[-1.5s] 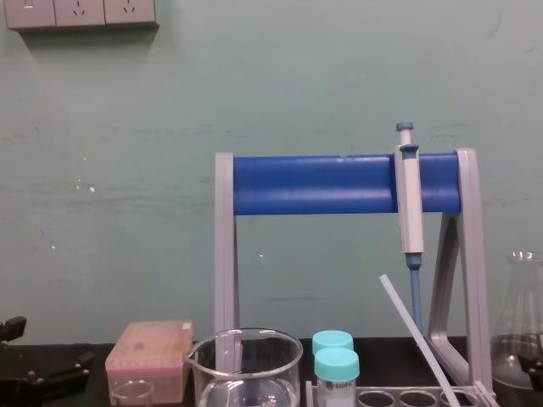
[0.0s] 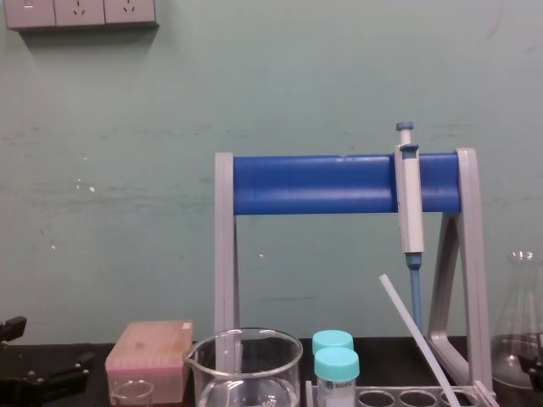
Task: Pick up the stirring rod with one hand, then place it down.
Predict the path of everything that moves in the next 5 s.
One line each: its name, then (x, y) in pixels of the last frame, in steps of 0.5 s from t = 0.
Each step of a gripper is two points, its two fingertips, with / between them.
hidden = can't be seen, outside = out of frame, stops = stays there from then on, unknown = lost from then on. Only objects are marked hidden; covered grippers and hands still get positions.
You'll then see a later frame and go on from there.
white stirring rod: (436, 372) (436, 372) (436, 372) (436, 372) (436, 372) (436, 372) (436, 372) (436, 372) (437, 372) (437, 361) (431, 337)
right gripper: (522, 363)/(541, 317) (500, 342)/(535, 294) (479, 321)/(527, 271) (449, 312)/(502, 267) (406, 322)/(451, 292) (380, 330)/(420, 309) (378, 337)/(417, 318) (381, 335)/(414, 320) (391, 331)/(409, 323) (397, 319)/(404, 315) (393, 293)/(400, 289)

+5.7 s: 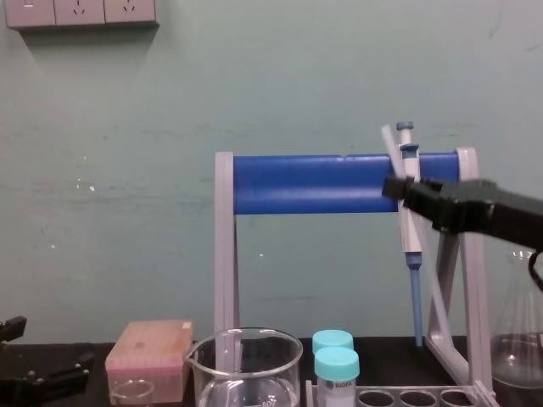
white stirring rod: (419, 238) (436, 228) (444, 256) stops
right gripper: (386, 187)/(394, 184) (407, 178)/(415, 174) (415, 203)/(424, 199) stops

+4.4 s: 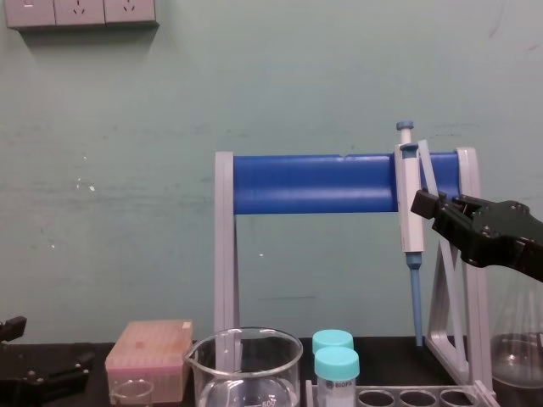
white stirring rod: (444, 255) (443, 253) (442, 255) (444, 270) (446, 284) (445, 308) (438, 336) (438, 354) (438, 355) (437, 361) (437, 366)
right gripper: (415, 202)/(423, 198) (413, 200)/(422, 197) (412, 202)/(421, 198) (413, 219)/(422, 215) (414, 236)/(422, 232) (413, 259)/(422, 255) (406, 290)/(414, 286) (401, 308)/(409, 304) (400, 308)/(409, 304) (394, 310)/(412, 301) (388, 313)/(415, 298)

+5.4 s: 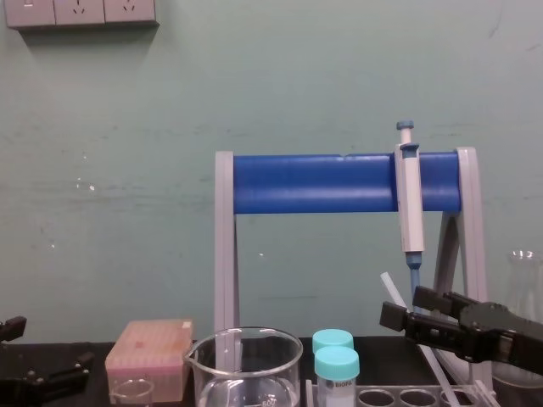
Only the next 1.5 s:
right gripper: (384, 315)/(417, 296) (421, 312)/(459, 293) (459, 310)/(501, 289) (497, 308)/(541, 286)

